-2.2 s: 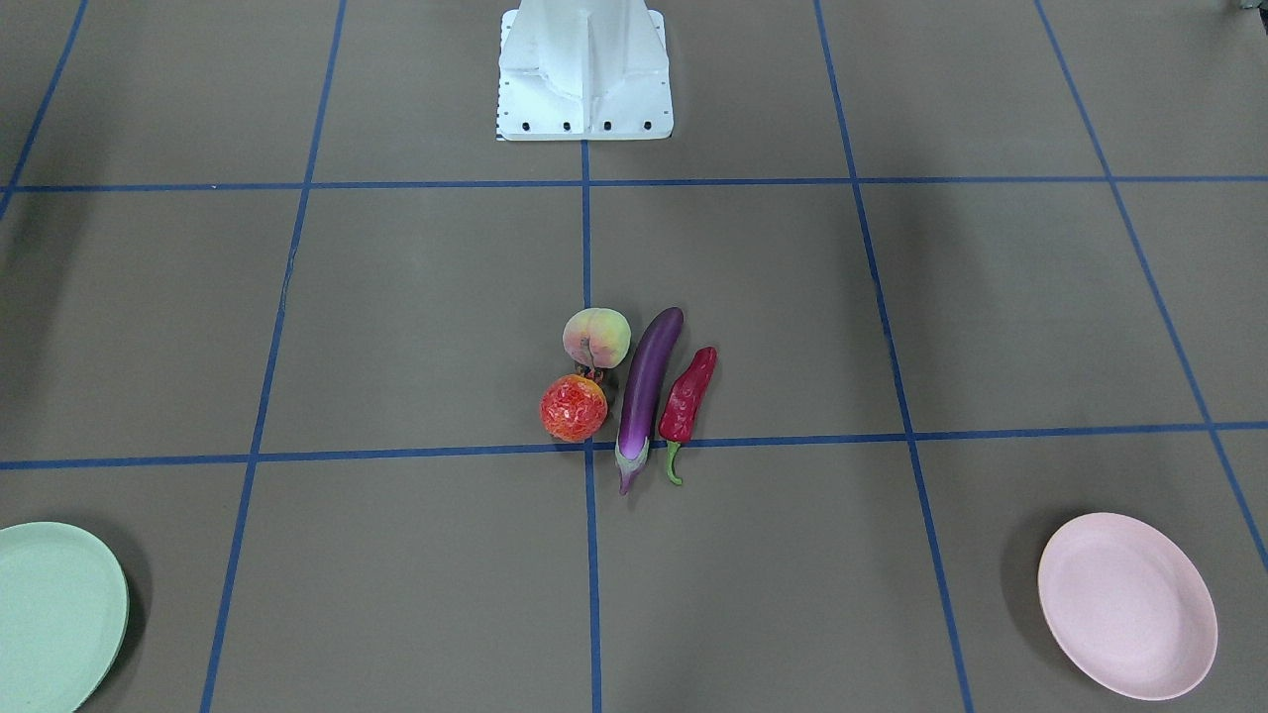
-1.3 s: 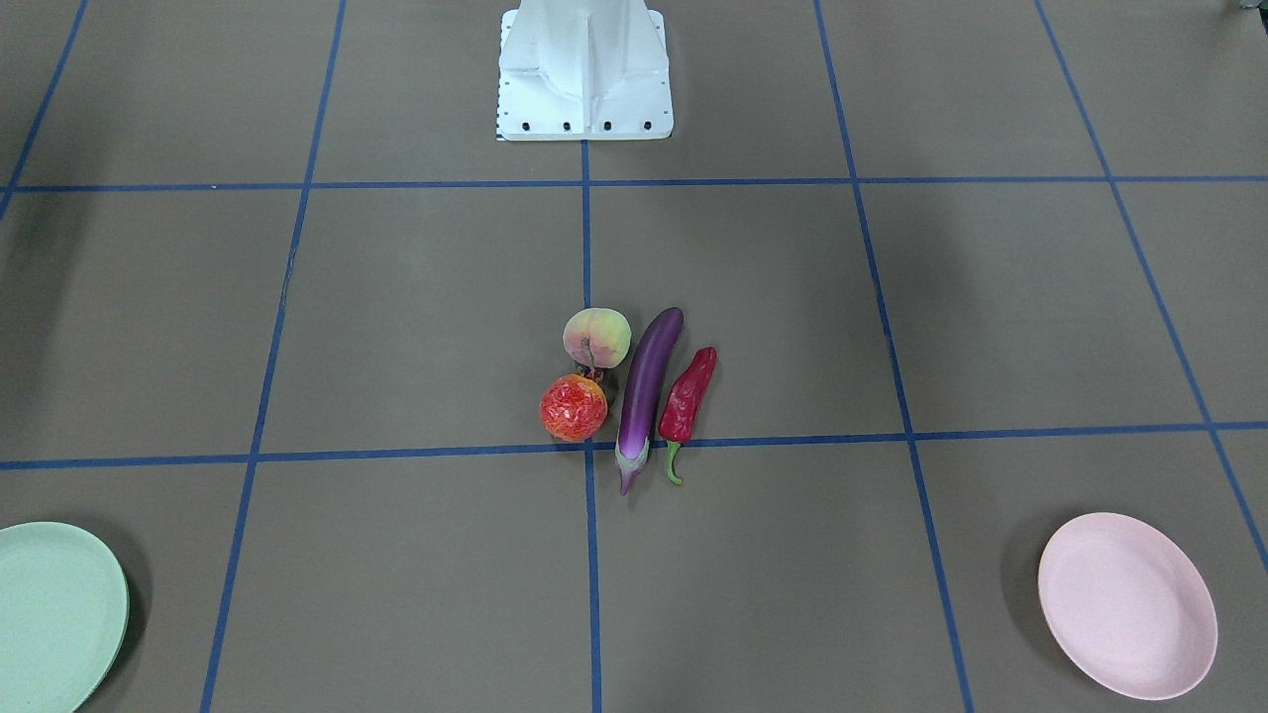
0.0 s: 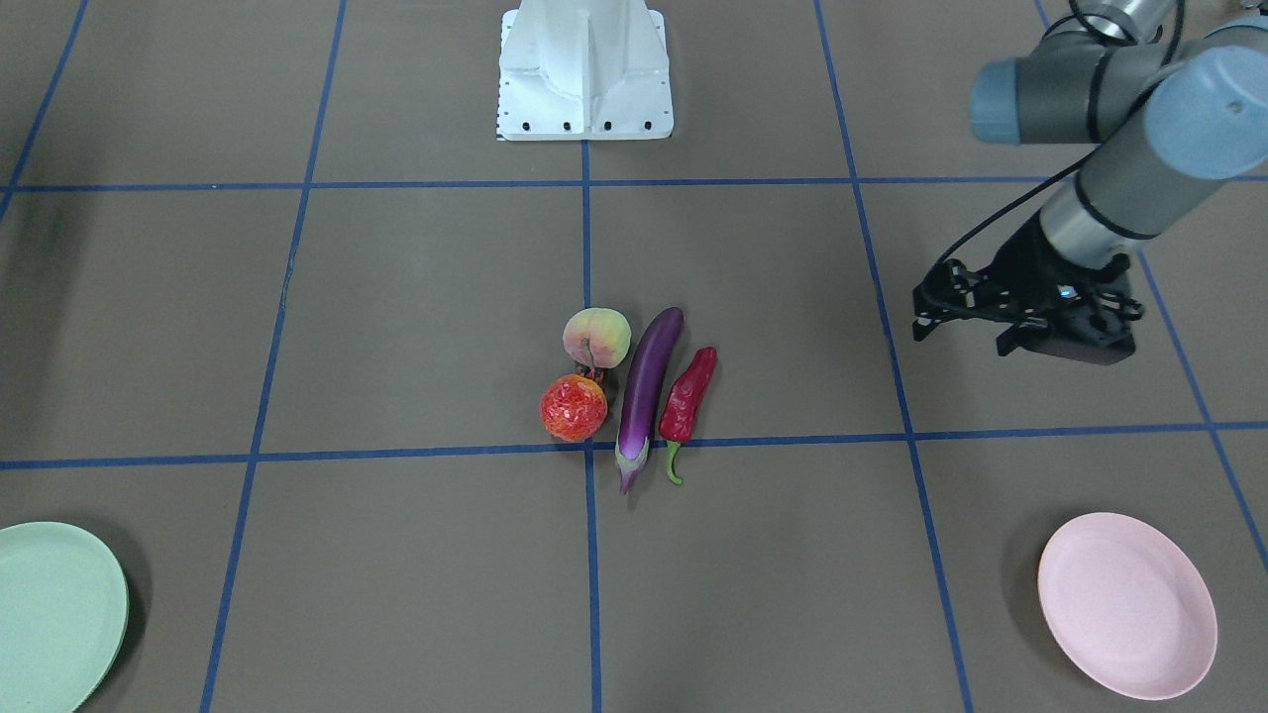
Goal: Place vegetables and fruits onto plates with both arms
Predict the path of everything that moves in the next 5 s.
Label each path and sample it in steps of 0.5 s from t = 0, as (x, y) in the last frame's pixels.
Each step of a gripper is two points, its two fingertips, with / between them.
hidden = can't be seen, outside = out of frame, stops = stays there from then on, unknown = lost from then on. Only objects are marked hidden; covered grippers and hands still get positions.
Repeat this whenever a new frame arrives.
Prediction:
red chili pepper: (685, 402) (685, 402) (685, 402) (685, 402) (685, 402) (685, 402) (685, 402) (685, 404) (698, 413) (714, 424) (761, 448)
robot's left gripper: (996, 351)/(918, 336) (851, 381)/(779, 375) (767, 397)/(698, 391) (743, 397)/(680, 392) (731, 397)/(670, 391) (725, 393)/(665, 388) (726, 395)/(668, 389) (722, 394)/(667, 389) (713, 390)/(666, 386) (707, 394)/(677, 391) (734, 420)/(714, 419)
robot's right gripper: outside outside outside outside outside outside (14, 357)/outside (29, 363)/outside (62, 369)/outside (119, 373)/(42, 378) (259, 374)/(179, 380)

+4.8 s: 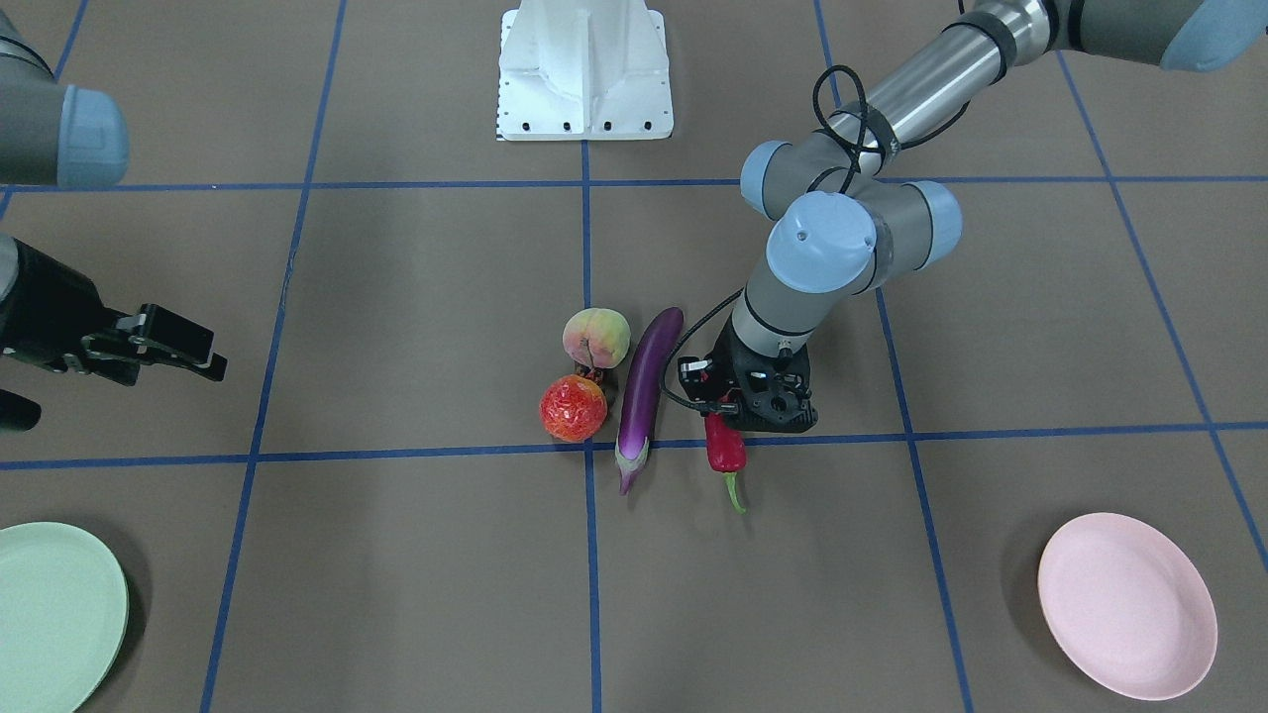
red chili pepper: (725, 432) (844, 486) (963, 540) (1067, 581) (1154, 607) (1203, 623) (1172, 620) (1148, 620) (1125, 620) stops
robot's left gripper: (721, 411)/(701, 410) (785, 450)/(764, 450) (923, 509)/(901, 510) (1078, 556)/(1054, 558) (1168, 588)/(1143, 591) (1211, 605)/(1184, 608) (1177, 603)/(1150, 605) (1169, 599)/(1124, 600) (1201, 599)/(1108, 602) (1199, 601)/(1107, 604) (1109, 600)/(1021, 605)
robot's right gripper: (212, 372)/(133, 378) (364, 390)/(283, 393) (496, 413)/(418, 408) (559, 406)/(484, 398) (593, 402)/(521, 393) (599, 399)/(528, 390) (598, 401)/(528, 391) (598, 401)/(528, 392) (602, 409)/(532, 402) (597, 416)/(541, 410) (598, 424)/(538, 418)

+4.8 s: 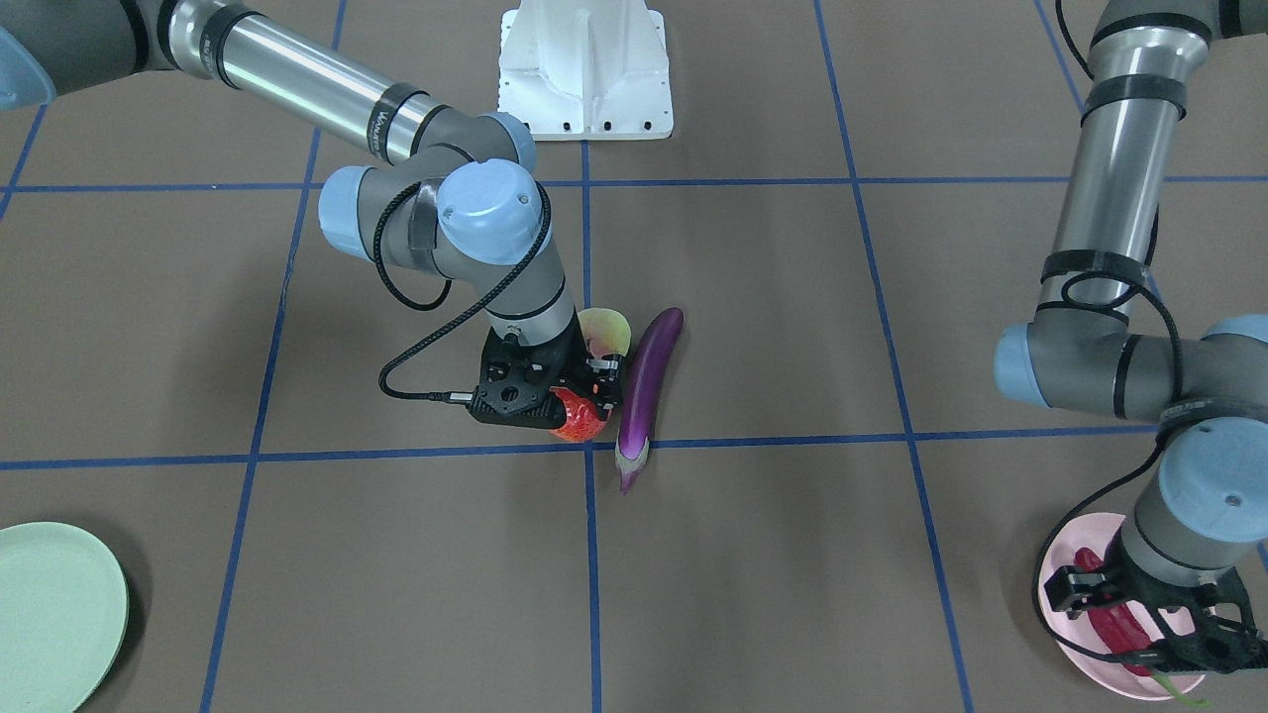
purple eggplant: (644, 392) (644, 392) (644, 392) (644, 392) (644, 392) (643, 393) (642, 394) (652, 407) (663, 421) (676, 437) (709, 462)
red pomegranate: (573, 410) (516, 460) (409, 501) (299, 541) (190, 578) (96, 605) (33, 618) (17, 621) (8, 621) (15, 619) (43, 613)
robot's left gripper: (1157, 605)/(1066, 610) (944, 545)/(863, 547) (740, 438)/(663, 441) (686, 405)/(612, 407) (672, 405)/(599, 406) (675, 417)/(604, 418) (668, 412)/(599, 413) (656, 414)/(611, 415) (655, 428)/(627, 429) (681, 457)/(652, 458) (699, 472)/(669, 474)
robot's right gripper: (603, 415)/(545, 410) (556, 460)/(493, 453) (449, 511)/(382, 505) (351, 541)/(281, 538) (232, 577)/(156, 577) (141, 605)/(58, 607) (75, 617)/outside (40, 621)/outside (18, 628)/outside (54, 621)/outside (98, 610)/outside

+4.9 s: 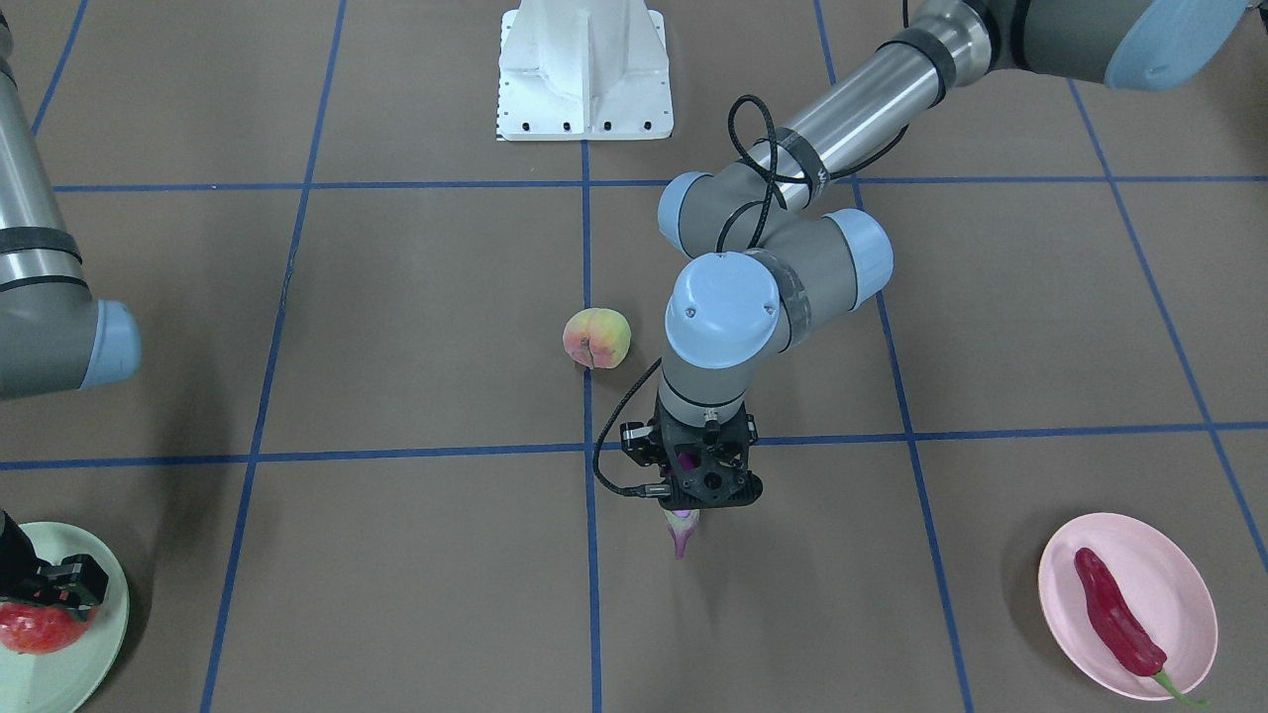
purple eggplant: (688, 450) (758, 491) (829, 532) (938, 581) (1079, 622) (1207, 637) (1195, 631) (1180, 625) (1171, 618) stops
red pomegranate: (40, 614) (51, 609) (62, 604) stops
robot's left gripper: (693, 467)/(663, 469) (725, 492)/(695, 494) (824, 546)/(791, 550) (953, 609)/(918, 615) (1125, 661)/(1085, 669) outside/(1228, 707) (1245, 687)/(1207, 696) (1213, 658)/(1178, 666) (1241, 651)/(1168, 665) outside/(1189, 678) outside/(1213, 690)
robot's right gripper: (83, 614)/outside (112, 592)/(10, 605) (169, 545)/(76, 551) (310, 493)/(229, 488) (447, 454)/(370, 445) (543, 416)/(469, 405) (568, 399)/(494, 389) (572, 395)/(499, 385) (579, 388)/(506, 378) (606, 362)/(535, 355) (622, 343)/(553, 338)

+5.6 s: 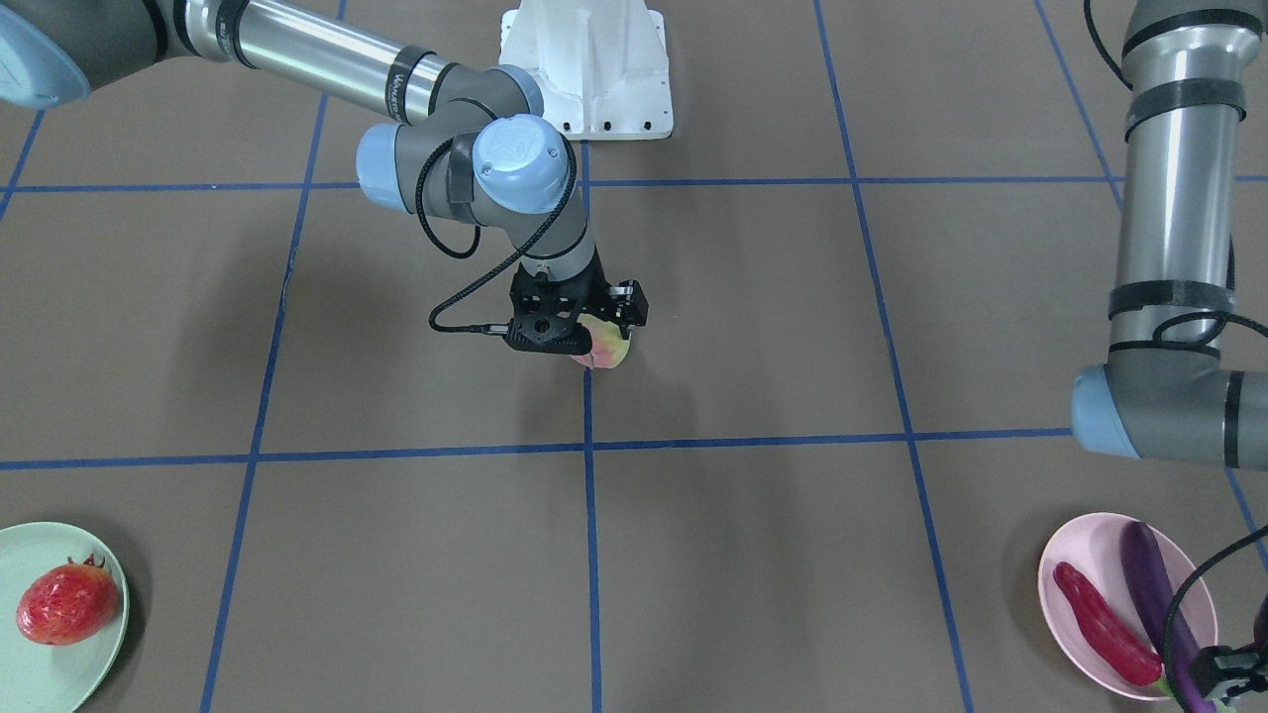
yellow-pink peach: (598, 339) (598, 339) (599, 339) (600, 339) (600, 339) (600, 339) (600, 339) (601, 342) (602, 345) (552, 367) (419, 422)
robot's left gripper: outside/(1225, 695) outside/(1226, 694) outside/(1226, 693) outside/(1227, 693) outside/(1225, 693) outside/(1226, 692) outside/(1226, 692) outside/(1227, 692) outside/(1223, 694) outside/(1167, 648) (1236, 502)/(1141, 503)
robot's right gripper: (627, 333)/(559, 329) (626, 336)/(559, 332) (628, 335)/(561, 331) (633, 332)/(565, 329) (631, 334)/(564, 332) (634, 333)/(567, 331) (640, 334)/(573, 333) (642, 340)/(579, 339) (649, 335)/(587, 336) (617, 352)/(550, 350) (526, 392)/(451, 389)

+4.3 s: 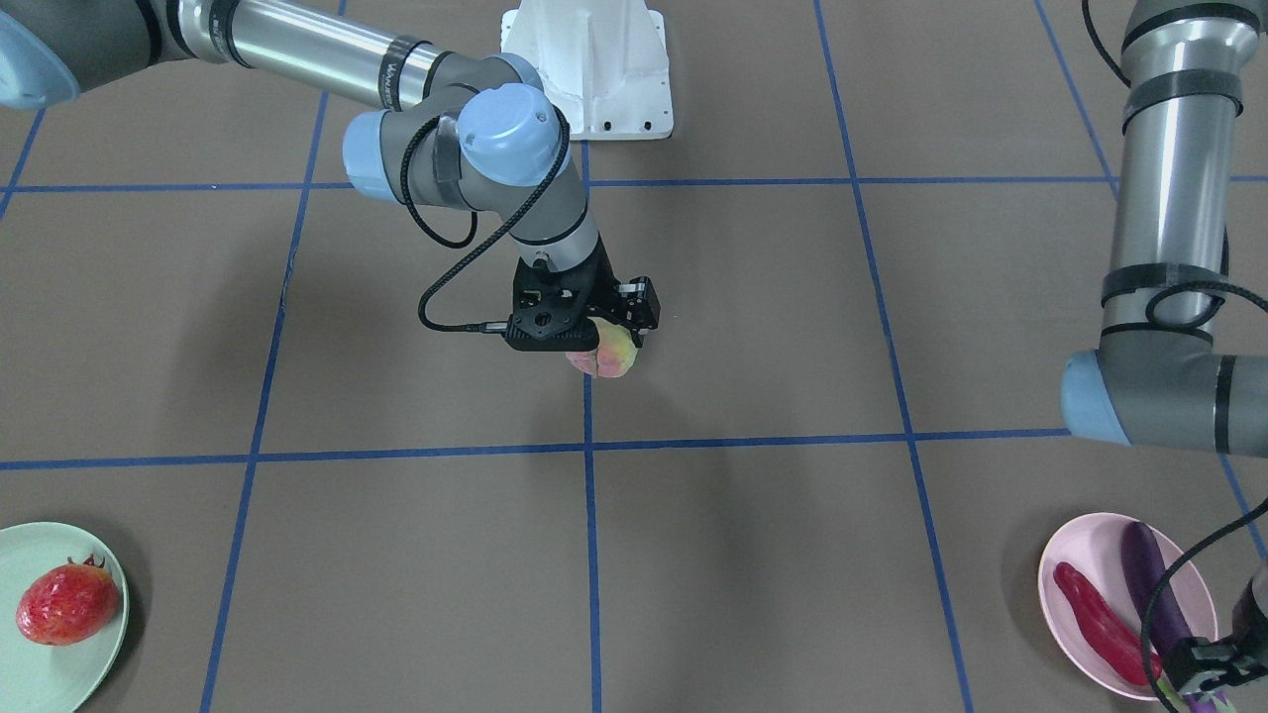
yellow-pink peach: (602, 347) (469, 401) (336, 455) (267, 483) hidden hidden hidden hidden hidden hidden hidden
robot's left gripper: outside/(1196, 688) (1245, 541)/(1146, 545) (1228, 484)/(1135, 484) (1233, 472)/(1143, 470) (1235, 469)/(1145, 462) outside/(1205, 442) outside/(1239, 434) outside/(1245, 430) outside/(1246, 430) outside/(1249, 430) outside
robot's right gripper: (638, 342)/(573, 342) (565, 376)/(492, 372) (429, 434)/(347, 435) (219, 498)/(122, 511) outside outside outside outside outside outside outside

